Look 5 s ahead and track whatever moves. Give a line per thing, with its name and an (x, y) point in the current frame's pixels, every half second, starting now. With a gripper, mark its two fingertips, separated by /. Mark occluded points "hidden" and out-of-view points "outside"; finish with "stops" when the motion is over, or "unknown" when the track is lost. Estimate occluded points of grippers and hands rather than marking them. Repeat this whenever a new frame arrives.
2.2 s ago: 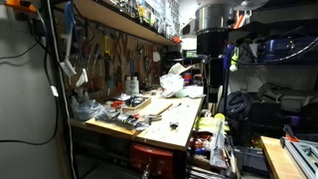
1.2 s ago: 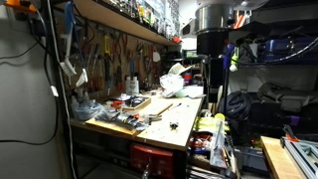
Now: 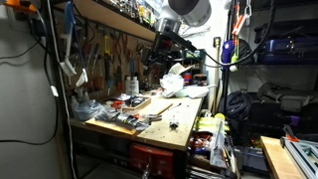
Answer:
gripper: (160, 78)/(146, 76) (148, 84)/(132, 81) (145, 85)/(130, 82) (145, 86)/(130, 82) (143, 94)/(129, 92) (140, 100)/(128, 99) (138, 103)/(129, 102) (136, 104)/(130, 104) (134, 106)/(130, 106) (133, 107)/(129, 107) (131, 105)/(129, 104)

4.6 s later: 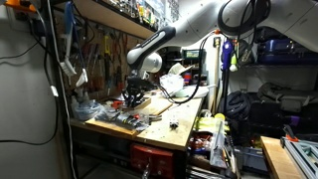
small orange screwdriver: (131, 105) (130, 102) (142, 97) (154, 92) (165, 90) (167, 91) (168, 93) (169, 94) (168, 96) (167, 99) (166, 102)
gripper: (133, 107)/(129, 107) (131, 102)/(128, 102) (143, 95)/(141, 95) (151, 92)/(148, 92) (167, 92)/(165, 92) (169, 92)/(167, 92) (170, 93)/(169, 93) (171, 95)/(170, 94) (169, 96)/(169, 96) (169, 99)/(169, 99) (168, 101)/(168, 99)

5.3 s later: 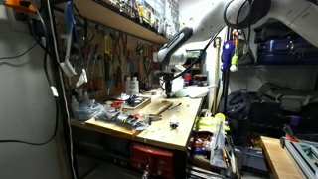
gripper: (169, 98)/(168, 94) (176, 92)/(169, 89) (186, 89)/(175, 88) (190, 83)/(177, 84) (186, 79)/(174, 82) (181, 81)/(170, 84) (180, 81)/(171, 85) (179, 83)/(174, 89) (178, 86)/(178, 92) (175, 88)/(178, 93) (174, 87)/(177, 92)

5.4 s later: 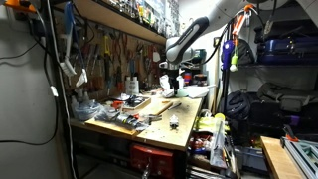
small orange screwdriver: (166, 102) (166, 102) (166, 102) (166, 102) (166, 102) (166, 102) (166, 102) (164, 88) (160, 64) (154, 42) (154, 32)
gripper: (172, 89)/(176, 94) (169, 93)/(173, 97) (169, 97)/(172, 100) (169, 99)/(171, 101) (168, 99)/(170, 101) (167, 101)/(169, 102) (167, 101)/(168, 102) (164, 93)/(164, 94) (161, 66)/(161, 67) (155, 44)/(154, 45) (155, 33)/(154, 33)

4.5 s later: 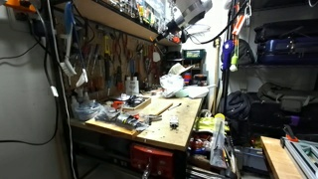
small orange screwdriver: (154, 41) (154, 31) (154, 25) (154, 19) (154, 15) (153, 12) (152, 10) (149, 9) (147, 9) stops
gripper: (154, 43)/(154, 43) (155, 33)/(154, 33) (154, 31)/(153, 32) (154, 22)/(154, 22) (154, 16)/(153, 16) (154, 14)/(153, 14) (151, 14)/(150, 14) (147, 12)/(146, 11) (144, 14)/(143, 13) stops

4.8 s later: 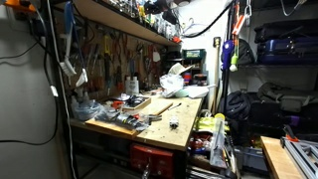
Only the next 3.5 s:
gripper: (144, 14)/(141, 12) (143, 13)/(141, 12) (145, 13)/(141, 11) (145, 12)/(141, 10) (147, 12)/(144, 11) (157, 18)/(153, 17) (165, 30)/(161, 29) (175, 38)/(174, 39)

